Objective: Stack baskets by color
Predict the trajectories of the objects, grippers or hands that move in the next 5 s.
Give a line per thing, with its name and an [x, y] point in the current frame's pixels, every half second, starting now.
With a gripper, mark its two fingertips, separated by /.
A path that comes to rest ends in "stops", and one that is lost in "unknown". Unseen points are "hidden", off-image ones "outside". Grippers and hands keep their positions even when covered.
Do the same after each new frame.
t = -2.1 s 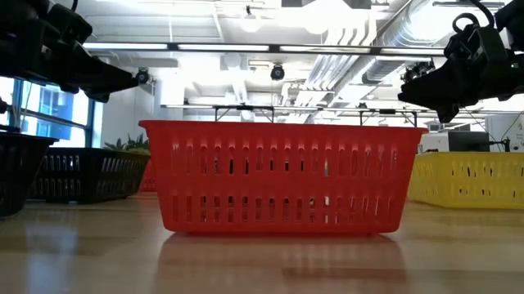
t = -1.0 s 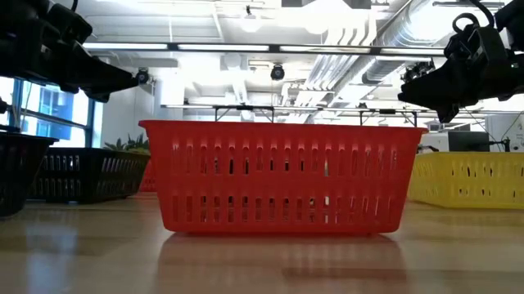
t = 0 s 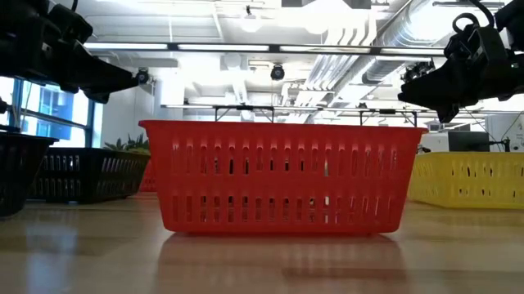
robot's left gripper: [138, 81]/[135, 77] [137, 82]/[135, 76] [137, 84]/[133, 75] [139, 58]/[134, 44] [145, 52]/[142, 40] [144, 64]/[142, 55] [126, 106]/[121, 99] [120, 134]/[112, 131] [123, 150]/[117, 151] [115, 167]/[110, 168] [112, 165]/[112, 165]

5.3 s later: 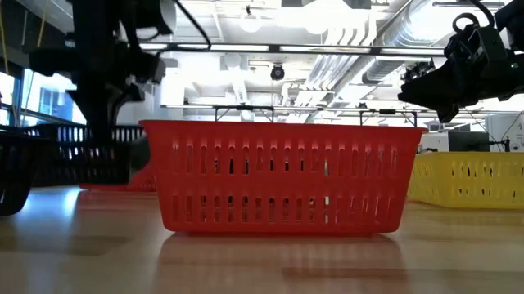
black slotted basket: [77, 155] [62, 81] [33, 24] [11, 21] [5, 35] [6, 47] [10, 102] [13, 106] [17, 109] [20, 115] [24, 133]
black slotted basket: [8, 174] [8, 174] [8, 174] [8, 174] [8, 174] [8, 174] [8, 174] [11, 174] [13, 175] [16, 175] [21, 174]
robot's left gripper: [113, 137]/[113, 137] [104, 83]/[104, 83] [68, 42]/[68, 42] [33, 53]/[33, 53] [37, 67]/[37, 67] [34, 82]/[34, 82] [42, 107]/[42, 107] [61, 111]/[54, 109] [65, 112]/[51, 107] [57, 108]/[57, 108] [46, 127]/[46, 127]

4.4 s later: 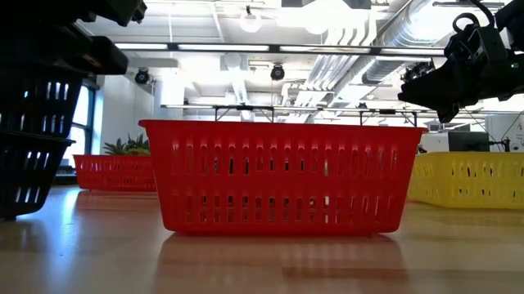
black slotted basket: [20, 112] [23, 129] [26, 147] [30, 164] stops
black slotted basket: [16, 175] [20, 174] [25, 174] [30, 173] stops
robot's left gripper: [55, 108]/[53, 107] [50, 121]/[50, 121] [74, 134]/[69, 133] [107, 114]/[96, 110] [143, 63]/[137, 57] [159, 80]/[156, 76] [168, 87]/[167, 84] stops
robot's right gripper: [401, 91]/[399, 98] [401, 91]/[399, 98] [401, 91]/[399, 98] [401, 91]/[399, 98] [401, 90]/[399, 97] [399, 52]/[396, 62] [380, 29]/[378, 38] [345, 16]/[342, 26] [328, 47]/[322, 56] [318, 52]/[303, 69] [314, 125]/[300, 133]

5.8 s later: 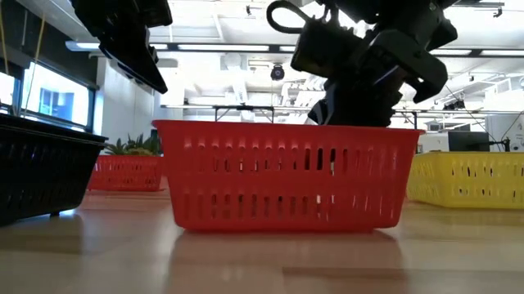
red slotted basket: [287, 175] [301, 130] [312, 66] [323, 83] [340, 97] [357, 94] [380, 106] [400, 122] [399, 129] [394, 136] [379, 139]
red slotted basket: hidden hidden [391, 177] [391, 177] [391, 177] [391, 177] [391, 177] [391, 177] [390, 177] [387, 177] [377, 177]
robot's left gripper: [167, 90]/[167, 87] [167, 90]/[167, 87] [167, 90]/[166, 87] [165, 91]/[164, 89] [165, 92]/[163, 89] [165, 91]/[163, 90] [162, 94]/[159, 94] stops
robot's right gripper: [314, 170]/[313, 171] [319, 131]/[318, 131] [327, 71]/[327, 71] [343, 74]/[343, 74] [360, 91]/[360, 91] [366, 83]/[366, 83] [379, 90]/[379, 90] [396, 105]/[396, 105] [391, 110]/[391, 110] [392, 125]/[392, 125] [384, 128]/[384, 128]

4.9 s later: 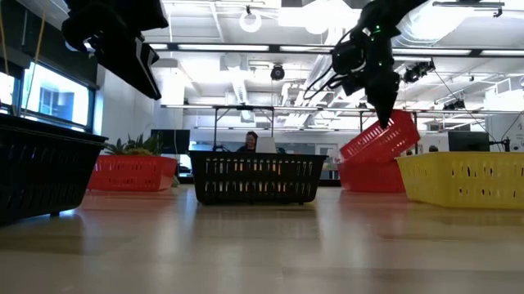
red slotted basket: [380, 140] [377, 136] [363, 122] [364, 117] [368, 121] [373, 131] [377, 140] [377, 148] [376, 154] [375, 162] [375, 174]
robot's right gripper: [384, 128]/[384, 128] [382, 124]/[382, 124] [369, 112]/[369, 112] [372, 108]/[372, 108] [384, 123]/[384, 123] [383, 127]/[383, 127] [387, 128]/[387, 128] [385, 142]/[385, 142] [386, 147]/[386, 147] [390, 149]/[390, 149] [390, 148]/[390, 149]

